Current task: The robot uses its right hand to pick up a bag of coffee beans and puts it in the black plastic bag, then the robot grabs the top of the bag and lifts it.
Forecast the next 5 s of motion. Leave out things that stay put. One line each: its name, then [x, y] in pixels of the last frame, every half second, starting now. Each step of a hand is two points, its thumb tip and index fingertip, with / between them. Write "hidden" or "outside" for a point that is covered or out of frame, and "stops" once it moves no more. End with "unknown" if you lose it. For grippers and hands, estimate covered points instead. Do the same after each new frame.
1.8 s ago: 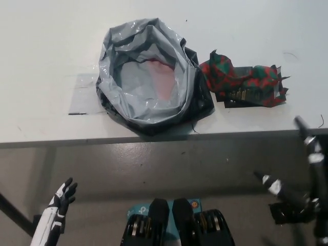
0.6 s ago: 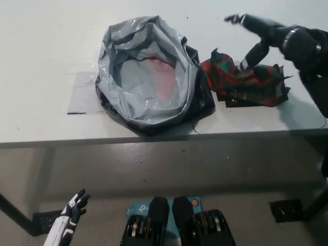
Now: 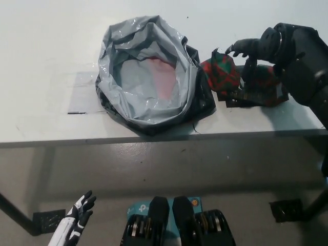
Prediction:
red and green coffee bag: [244, 79] [244, 80] [244, 80] [243, 76] [244, 66] [250, 44] [251, 10] [231, 0] [173, 1] [143, 11] [135, 32]
right robot hand: [241, 89]/[225, 53] [244, 100]/[232, 66] [245, 104]/[236, 77] [242, 95]/[240, 73] [243, 78]/[249, 50] [248, 49]/[262, 25] [247, 6]/[261, 0] [224, 0]/[238, 0] [163, 0]/[178, 0] [132, 1]/[150, 0] [131, 30]/[150, 10]

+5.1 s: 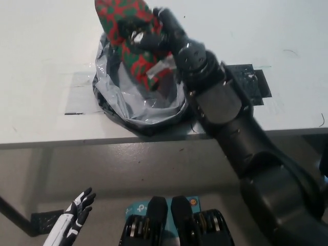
red and green coffee bag: [134, 37] [134, 56] [131, 66] [137, 73] stops
left robot hand: [91, 207]/[91, 188] [92, 204]/[92, 185] [93, 201]/[94, 182] [95, 197]/[95, 178] [95, 195]/[95, 176] [95, 195]/[95, 176] [94, 195]/[95, 176] [94, 194]/[94, 175] [94, 193]/[95, 174] [94, 192]/[95, 173] [95, 190]/[95, 171]
right robot hand: [131, 37]/[151, 13] [129, 59]/[146, 28] [133, 69]/[131, 34] [140, 71]/[138, 22] [155, 34]/[164, 0] [173, 41]/[184, 0] [172, 55]/[183, 4] [170, 56]/[181, 1] [174, 71]/[181, 15] [178, 94]/[185, 41] [181, 109]/[189, 61]

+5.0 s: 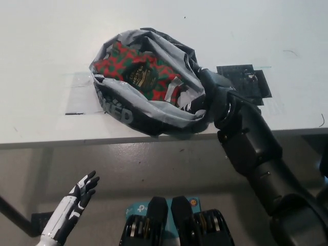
red and green coffee bag: [139, 73] [141, 71] [144, 71] [141, 69] [126, 66] [121, 66] [111, 51] [101, 34] [99, 17] [79, 14] [90, 48]
black plastic bag with grey lining: [151, 83] [153, 78] [159, 73] [158, 64] [140, 55] [132, 52] [124, 38] [113, 22] [111, 8] [93, 6] [101, 34]
left robot hand: [95, 190]/[95, 171] [96, 187]/[96, 168] [103, 190]/[98, 166] [104, 190]/[99, 164] [104, 189]/[100, 164] [105, 188]/[100, 163] [108, 189]/[102, 163] [111, 191]/[105, 165] [117, 196]/[111, 170] [123, 200]/[119, 173] [127, 202]/[122, 174]
right robot hand: [181, 109]/[189, 61] [192, 75]/[204, 59] [193, 51]/[207, 36] [174, 30]/[189, 14] [136, 5]/[152, 2] [124, 0]/[139, 0] [117, 0]/[133, 0] [108, 0]/[124, 0] [105, 0]/[123, 0] [83, 0]/[101, 0] [89, 0]/[107, 0]

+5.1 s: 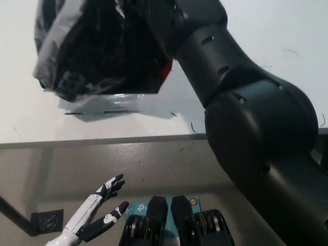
red and green coffee bag: [92, 54] [113, 75] [112, 79] stops
black plastic bag with grey lining: [103, 39] [124, 59] [130, 74] [130, 74] [130, 74] [130, 74] [133, 73] [130, 74] stops
left robot hand: [128, 202]/[122, 175] [132, 197]/[127, 169] [134, 196]/[129, 168] [135, 197]/[130, 168] [135, 197]/[131, 169] [134, 197]/[130, 171] [125, 186]/[128, 167] [121, 180]/[126, 163] [112, 173]/[116, 155] [107, 181]/[107, 162] [106, 194]/[105, 175]
right robot hand: [91, 0]/[108, 0] [100, 0]/[116, 0] [113, 48]/[128, 28] [117, 38]/[130, 5] [107, 13]/[128, 0] outside [211, 0]/[241, 0] [270, 88]/[293, 31] [251, 164]/[277, 100] [236, 198]/[265, 141] [232, 214]/[259, 167]

